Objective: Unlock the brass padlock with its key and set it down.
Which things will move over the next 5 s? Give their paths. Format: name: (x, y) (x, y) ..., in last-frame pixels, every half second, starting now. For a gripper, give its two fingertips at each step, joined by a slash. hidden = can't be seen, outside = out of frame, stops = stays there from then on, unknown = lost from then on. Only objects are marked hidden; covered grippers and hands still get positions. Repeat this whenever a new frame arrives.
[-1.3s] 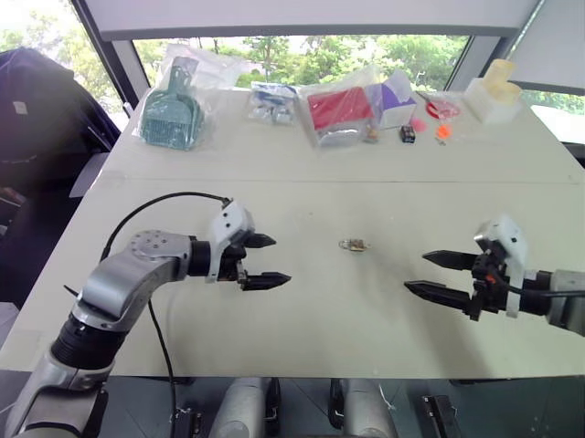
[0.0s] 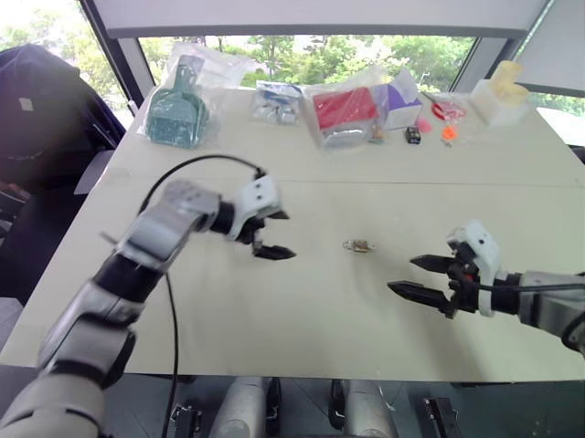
brass padlock: (354, 245) (354, 245) (354, 245) (352, 211) (351, 178) (353, 172) (355, 172) (370, 134) (357, 141) (347, 156) (349, 163)
small silver key: (367, 246) (367, 246) (367, 248) (367, 212) (369, 177) (372, 172) (374, 172) (392, 131) (377, 138) (365, 154) (368, 161)
left gripper: (290, 217)/(296, 255) (335, 223)/(335, 257) (360, 235)/(359, 260) (359, 204)/(359, 220) (361, 171)/(359, 189) (364, 164)/(362, 183) (367, 162)/(365, 182) (381, 121)/(379, 145) (367, 129)/(365, 151) (356, 145)/(355, 165) (358, 152)/(357, 172)
right gripper: (409, 261)/(387, 285) (419, 256)/(391, 276) (421, 246)/(389, 264) (405, 213)/(377, 225) (386, 183)/(363, 188) (376, 170)/(363, 173) (371, 160)/(370, 164) (363, 163)/(360, 166) (374, 165)/(361, 167) (379, 163)/(363, 165) (367, 155)/(365, 158)

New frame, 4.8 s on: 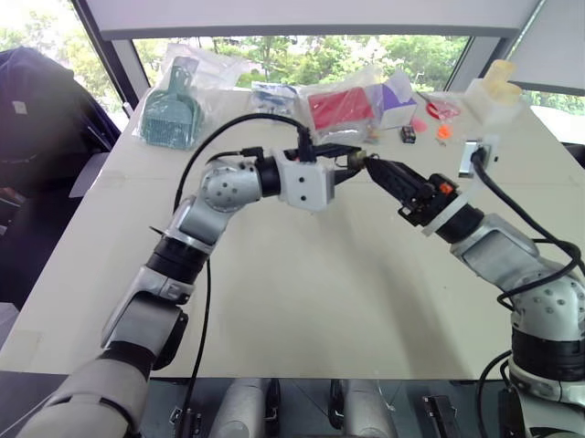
brass padlock: (351, 161) (350, 159) (348, 151) (351, 153) (356, 162) (356, 169) (359, 176) (359, 179) (355, 179) (351, 180) (369, 205)
small silver key: (370, 159) (368, 157) (366, 147) (369, 150) (377, 162) (377, 168) (379, 175) (379, 179) (375, 180) (370, 182) (386, 207)
left gripper: (361, 149)/(359, 170) (359, 147)/(358, 168) (357, 139)/(355, 159) (360, 141)/(356, 163) (368, 152)/(362, 175) (367, 158)/(363, 182) (346, 146)/(352, 186) (333, 137)/(346, 185) (334, 134)/(347, 182) (335, 132)/(347, 179) (306, 174)/(322, 212)
right gripper: (371, 158)/(363, 160) (367, 151)/(365, 153) (365, 141)/(363, 145) (366, 146)/(359, 150) (370, 162)/(354, 166) (363, 167)/(353, 171) (364, 172)/(358, 177) (365, 176)/(360, 181) (361, 177)/(356, 182) (356, 179)/(352, 183) (375, 203)/(370, 209)

